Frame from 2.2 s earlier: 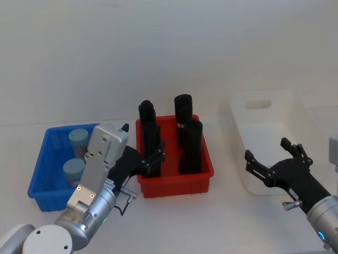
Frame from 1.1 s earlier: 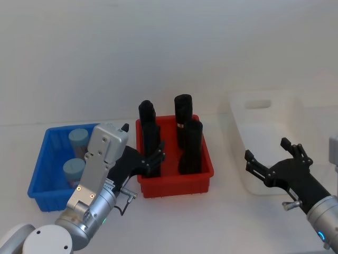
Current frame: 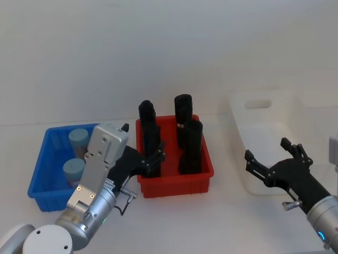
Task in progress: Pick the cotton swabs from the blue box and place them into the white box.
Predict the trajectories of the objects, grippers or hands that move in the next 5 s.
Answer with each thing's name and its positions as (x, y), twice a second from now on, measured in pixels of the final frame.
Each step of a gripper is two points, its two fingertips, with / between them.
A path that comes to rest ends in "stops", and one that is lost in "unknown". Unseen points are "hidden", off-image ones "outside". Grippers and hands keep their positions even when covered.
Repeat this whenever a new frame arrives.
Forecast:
cotton swab jar with light blue lid: (76, 174) (76, 174) (76, 174) hidden hidden hidden (76, 174) (77, 173) (76, 172) (74, 171) (82, 155)
robot's left gripper: (126, 129)/(161, 145) (126, 129)/(161, 145) (124, 127)/(158, 142) (107, 129)/(141, 141) (87, 136)/(120, 145) (75, 145)/(107, 151) (66, 152)/(97, 157) (60, 159)/(91, 162) (57, 164)/(86, 165) (63, 164)/(83, 164) (70, 141)/(90, 143)

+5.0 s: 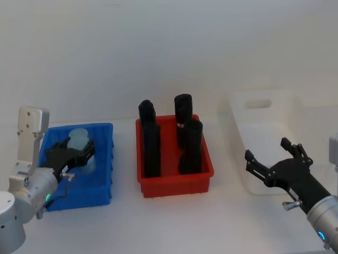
cotton swab jar with light blue lid: (82, 155) (102, 138) (125, 129) (151, 125) (160, 126) (162, 126) stops
robot's left gripper: (70, 141)/(90, 143) (91, 118)/(111, 124) (119, 108)/(138, 118) (145, 105)/(163, 118) (154, 104)/(172, 119) (157, 104)/(175, 119) stops
robot's right gripper: (247, 153)/(282, 141) (247, 153)/(282, 141) (247, 153)/(282, 141) (247, 153)/(282, 141) (247, 153)/(281, 141) (233, 154)/(266, 139) (201, 156)/(232, 136) (167, 162)/(195, 136) (155, 159)/(182, 131) (151, 152)/(178, 125) (149, 145)/(171, 124)

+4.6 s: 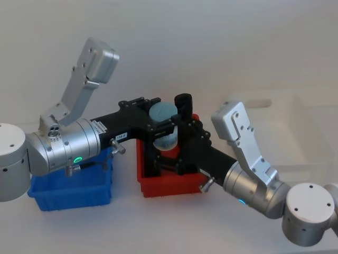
cotton swab jar with light blue lid: (164, 126) (164, 126) (163, 126) (180, 122) (196, 117) (246, 110) (281, 109) (290, 113) (293, 151) (292, 160) (290, 160)
robot's right gripper: (150, 151)/(177, 124) (149, 144)/(169, 124) (149, 141)/(166, 125) (153, 140)/(170, 124) (182, 131)/(202, 118) (230, 121)/(251, 112) (267, 118)/(289, 112) (274, 122)/(295, 118) (267, 129)/(293, 123) (266, 123)/(297, 115) (268, 115)/(300, 107)

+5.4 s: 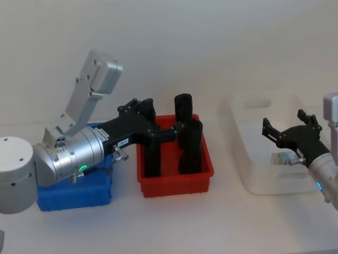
robot's left gripper: (150, 105)/(178, 126) (142, 112)/(172, 133) (133, 122)/(165, 140) (127, 129)/(161, 145) stops
robot's right gripper: (265, 122)/(298, 113) (257, 137)/(290, 126) (249, 151)/(283, 139) (247, 153)/(282, 141) (247, 153)/(282, 141) (247, 153)/(282, 141) (247, 153)/(281, 140) (238, 152)/(270, 137) (220, 147)/(248, 131) (205, 141)/(231, 124) (191, 141)/(215, 123)

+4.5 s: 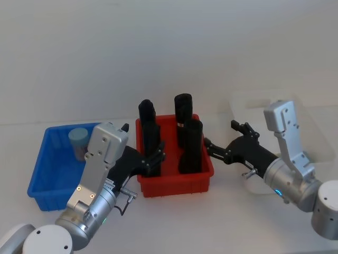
cotton swab jar with light blue lid: hidden hidden (289, 161) (289, 161) (289, 161) (289, 161) hidden (289, 161) (293, 160) (290, 156) (284, 152)
rolled black socks: (192, 148) (192, 148) (192, 148) (191, 147) (189, 147) (192, 129) (209, 108) (239, 98) (269, 126) (281, 163) (282, 167)
robot's right gripper: (205, 141)/(231, 124) (191, 141)/(215, 123) (184, 142)/(207, 124) (181, 138)/(197, 125) (181, 132)/(191, 124) (186, 113)/(195, 107) (202, 91)/(213, 84) (237, 81)/(249, 74) (259, 83)/(280, 74) (260, 88)/(296, 73) (262, 89)/(298, 73)

